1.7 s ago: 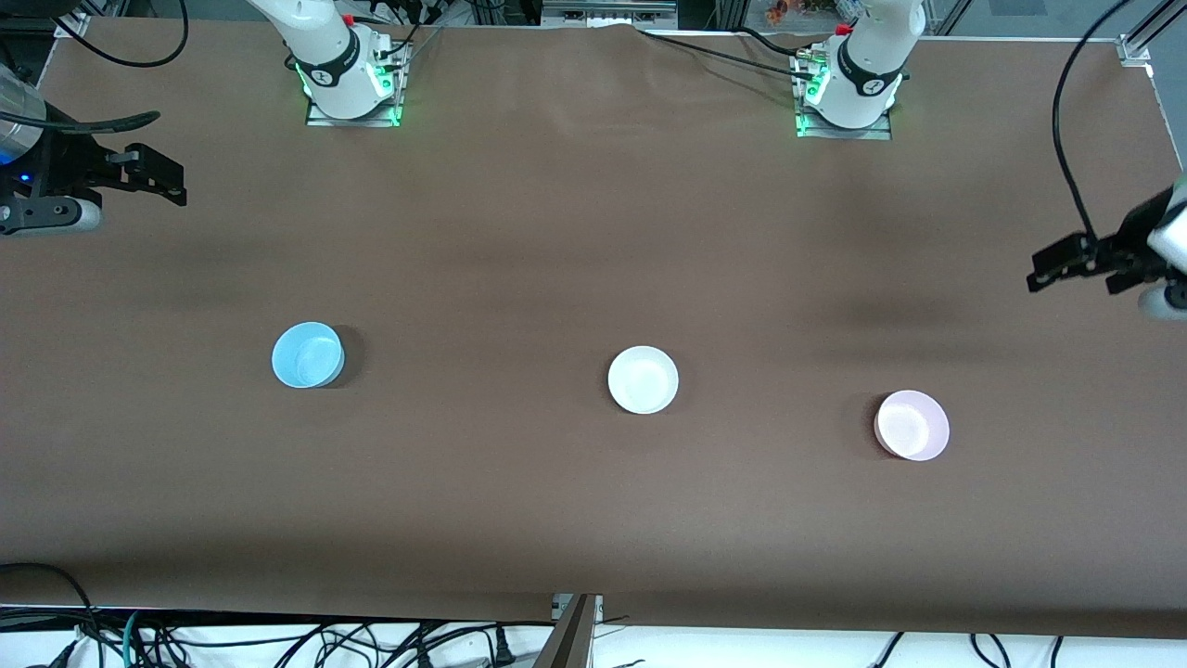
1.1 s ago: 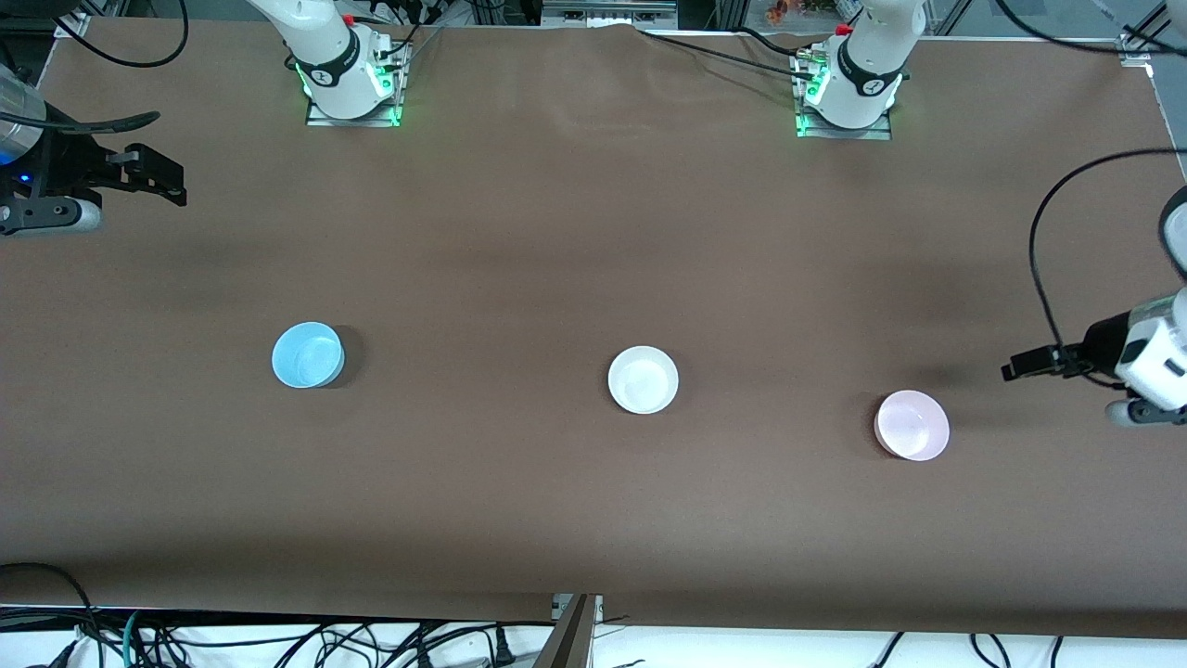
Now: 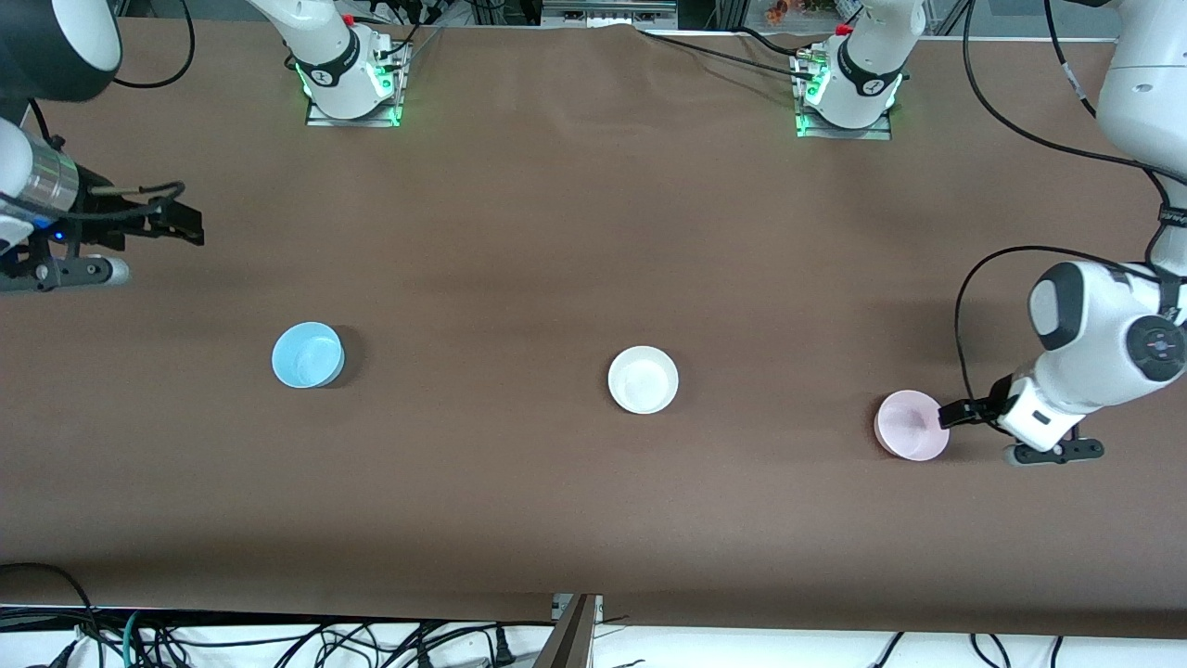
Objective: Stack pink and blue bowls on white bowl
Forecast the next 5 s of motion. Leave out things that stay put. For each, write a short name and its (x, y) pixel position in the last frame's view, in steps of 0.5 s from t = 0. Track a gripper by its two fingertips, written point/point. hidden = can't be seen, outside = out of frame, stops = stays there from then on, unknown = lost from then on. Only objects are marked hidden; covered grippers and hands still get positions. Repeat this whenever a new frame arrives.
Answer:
pink bowl: (913, 425) (913, 425) (913, 425) (913, 425) (913, 425) (913, 425) (913, 425) (913, 425) (902, 431) (848, 436) (766, 413)
robot's left gripper: (943, 424)/(994, 420) (931, 426)/(978, 420) (926, 423)/(963, 419) (930, 423)/(957, 420) (932, 423)/(954, 420) (938, 422)/(954, 421) (941, 422)/(950, 421) (943, 423)/(944, 423) (937, 429)/(938, 429) (880, 429)/(881, 429) (794, 400)/(795, 399)
robot's right gripper: (124, 242)/(197, 237) (121, 277)/(192, 274) (160, 334)/(222, 332) (209, 377)/(264, 374) (233, 380)/(285, 379) (248, 374)/(297, 374) (254, 369)/(302, 370) (256, 365)/(302, 368) (254, 362)/(299, 367) (264, 363)/(294, 366) (281, 365)/(283, 365)

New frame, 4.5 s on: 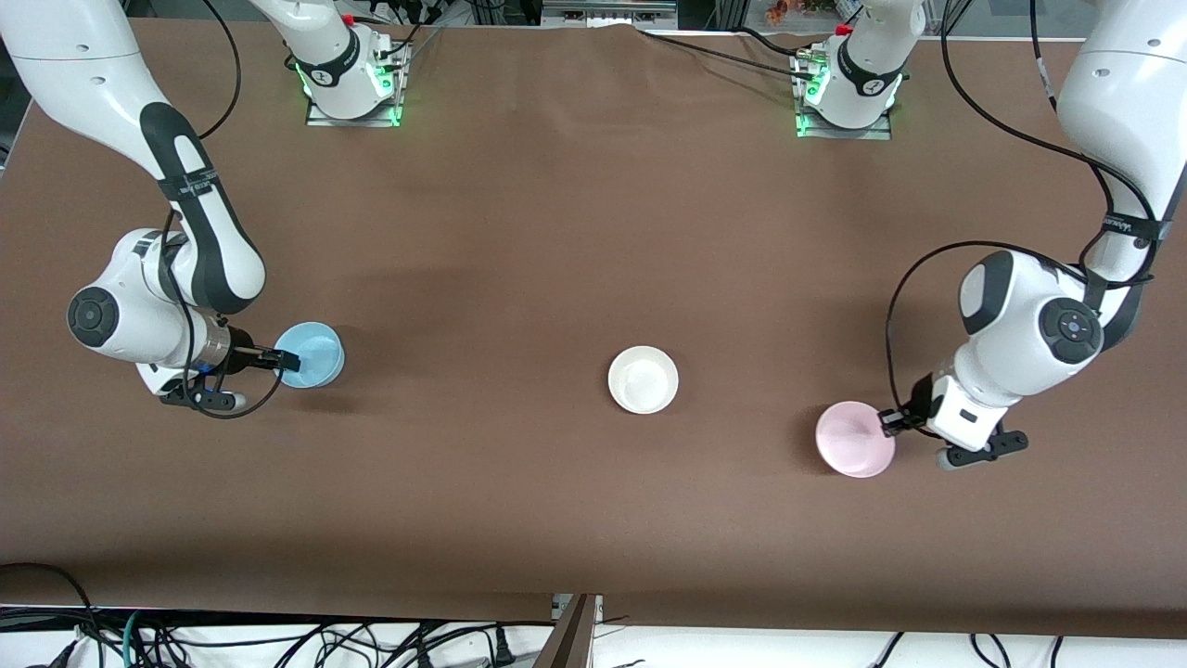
pink bowl: (855, 438) (773, 415) (731, 398) (697, 382) (662, 366) (652, 365) (651, 372) stops
blue bowl: (308, 354) (308, 364) (320, 364) (334, 363) (348, 362) (373, 362) (392, 362) (403, 361) (414, 360) (427, 360) (442, 363)
robot's left gripper: (886, 431)/(887, 431) (802, 402)/(803, 402) (729, 373)/(730, 373) (705, 361)/(706, 361) (682, 348)/(683, 347) (676, 347)/(677, 346) (677, 353)/(678, 353) (669, 353)/(670, 352) (670, 356)/(671, 355) (671, 357)/(672, 356) (669, 367)/(679, 360)
robot's right gripper: (262, 363)/(295, 366) (281, 365)/(283, 365) (283, 364)/(284, 365) (294, 365)/(295, 365) (319, 366)/(321, 366) (348, 364)/(349, 364) (365, 362)/(366, 362) (375, 360)/(376, 360) (384, 359)/(386, 360) (401, 358)/(402, 358) (414, 360)/(415, 360)

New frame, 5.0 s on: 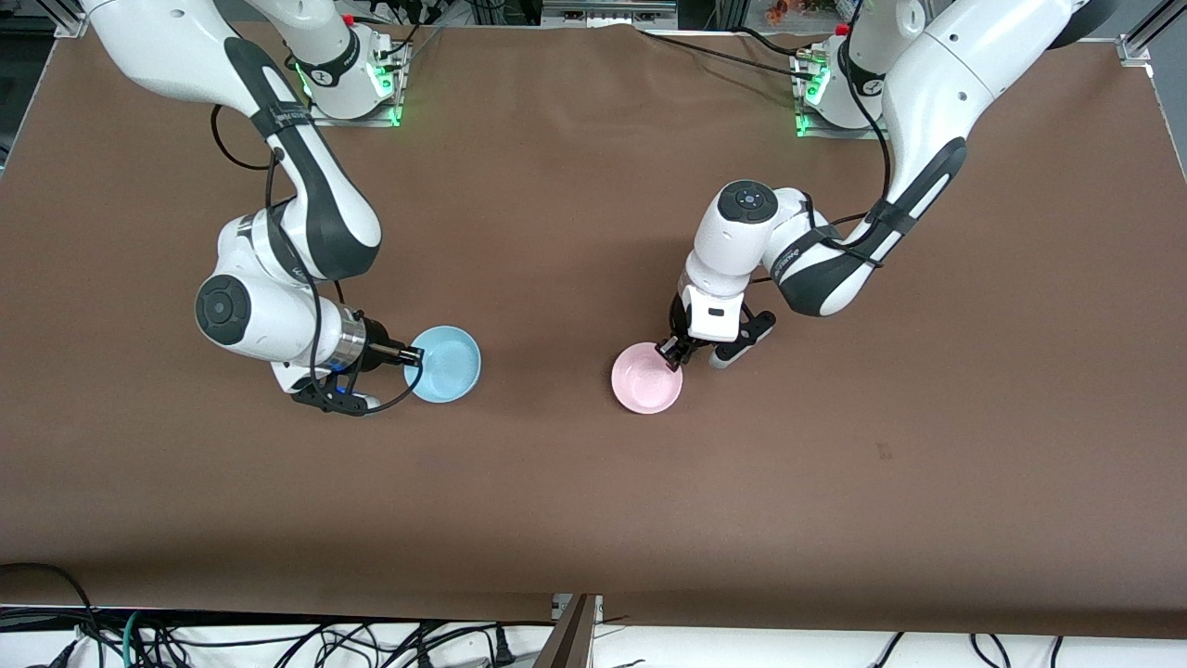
blue bowl: (443, 364) (491, 371) (527, 379) (543, 380) (596, 373) (629, 374) (646, 376) stops
robot's left gripper: (669, 368)/(679, 360) (675, 368)/(676, 368) (680, 374)/(681, 373) (693, 398)/(693, 398) (756, 441)/(756, 441) (849, 460)/(850, 460) (989, 415)/(990, 415) (1034, 363)/(1035, 363) (1024, 315)/(1024, 315) (1067, 287)/(1067, 287) (1065, 288)/(1065, 288)
robot's right gripper: (416, 360)/(417, 360) (465, 365)/(467, 365) (508, 371)/(509, 371) (514, 371)/(515, 371) (575, 362)/(577, 362) (609, 361)/(610, 361) (621, 369)/(623, 370) (621, 369)/(626, 371) (588, 366)/(624, 381) (469, 368)/(524, 375) (278, 319)/(344, 311)

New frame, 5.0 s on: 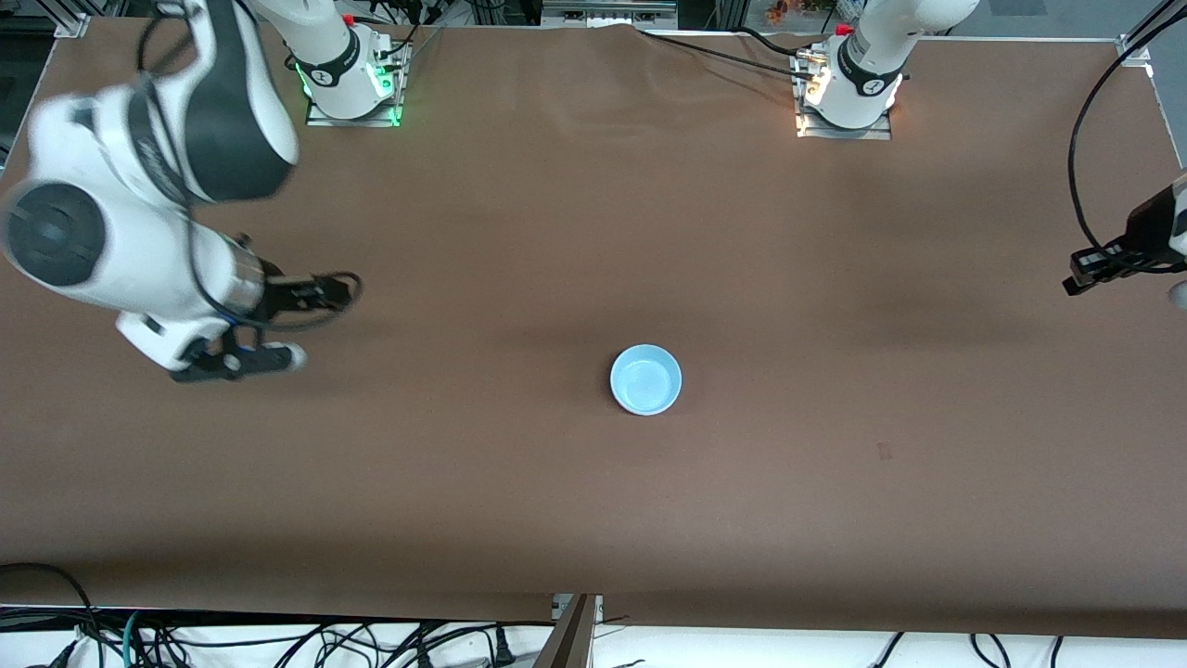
robot's left gripper: (1068, 289)/(1068, 288) (1115, 289)/(1116, 289) (1072, 310)/(1076, 309) (1066, 333)/(1078, 331) (1083, 316)/(1119, 307) (1078, 243)/(1131, 235) (1042, 212)/(1099, 206) (997, 212)/(1066, 209) (993, 219)/(1066, 216) (995, 227)/(1069, 224) (997, 234)/(1073, 231)
robot's right gripper: (270, 312)/(337, 305) (108, 237)/(191, 237) (79, 195)/(163, 193) (103, 180)/(183, 179) (104, 184)/(183, 182) stops

